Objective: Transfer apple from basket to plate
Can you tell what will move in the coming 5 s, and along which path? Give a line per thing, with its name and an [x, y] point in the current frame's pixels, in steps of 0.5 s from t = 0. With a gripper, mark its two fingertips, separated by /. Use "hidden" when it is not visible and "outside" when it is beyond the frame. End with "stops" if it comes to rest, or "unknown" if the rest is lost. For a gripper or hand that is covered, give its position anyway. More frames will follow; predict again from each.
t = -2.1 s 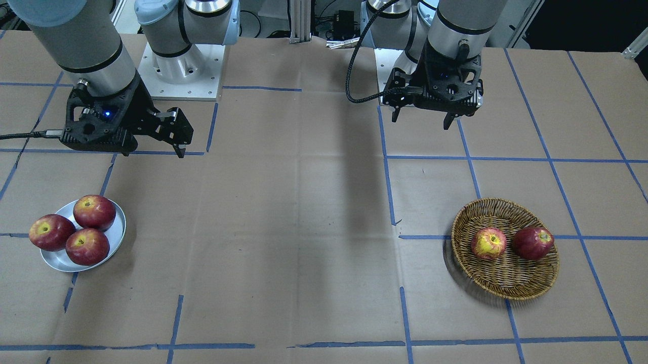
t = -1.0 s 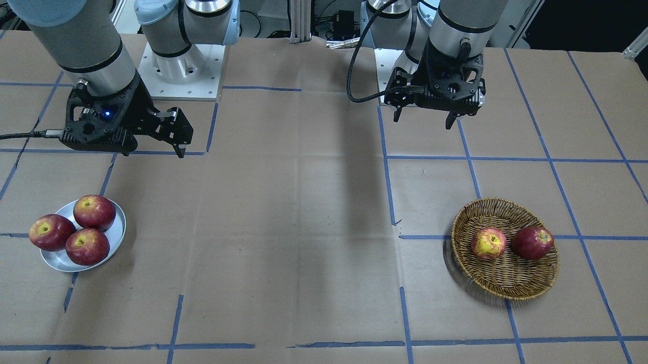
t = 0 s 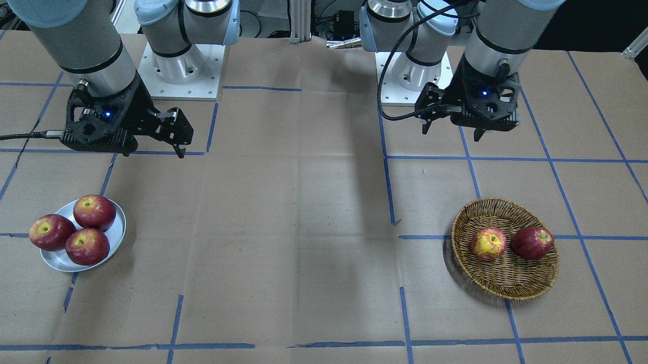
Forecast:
red-yellow apple: [489, 244] [489, 244] [489, 244] [489, 244] [473, 241] [440, 234] [407, 228] [361, 228] [312, 229] [301, 230] [301, 230]
robot's left gripper: [469, 144]/[423, 136] [511, 208]/[467, 198] [520, 251]/[482, 241] [505, 249]/[470, 242] [498, 251]/[465, 244] [495, 250]/[473, 246] [424, 234]/[401, 232] [341, 218]/[320, 218] [312, 225]/[292, 225] [310, 228]/[288, 228] [320, 225]/[283, 224]

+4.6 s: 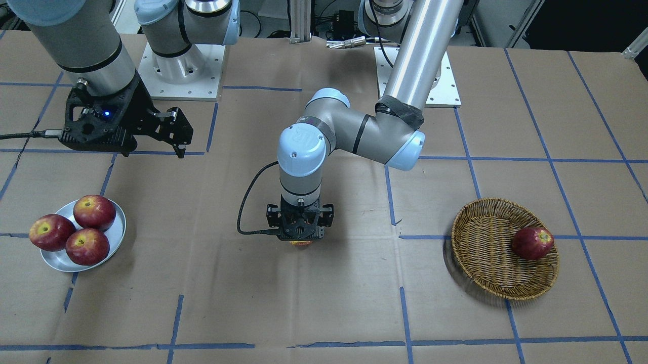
red-yellow apple: [301, 230] [301, 230] [301, 230] [301, 230] [301, 230] [301, 230] [297, 229] [265, 228] [233, 227] [153, 226] [55, 221]
robot's left gripper: [312, 228]/[287, 227] [321, 224]/[284, 223] [376, 182]/[331, 180] [442, 115]/[394, 109] [457, 112]/[409, 106] [457, 109]/[409, 104] stops
robot's right gripper: [181, 154]/[132, 152] [182, 154]/[132, 153] [181, 156]/[130, 155] [217, 175]/[168, 173] [285, 205]/[240, 203] [317, 232]/[278, 229] [322, 231]/[286, 229] [316, 229]/[288, 228] [288, 229]/[265, 227] [176, 222]/[148, 222] [75, 219]/[46, 222]

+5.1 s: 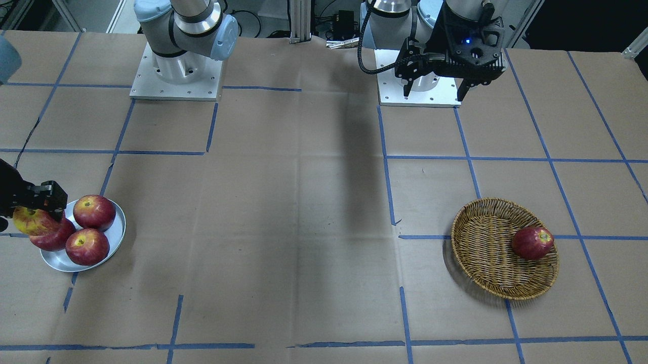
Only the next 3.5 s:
red-yellow apple: [33, 218] [48, 219] [56, 219] [59, 219] stops
robot's right gripper: [63, 215]/[35, 219] [73, 216]/[48, 220] [76, 217]/[52, 220] [79, 214]/[38, 220] [67, 205]/[18, 210] [120, 171]/[70, 174] [178, 150]/[128, 151] [185, 148]/[134, 149]

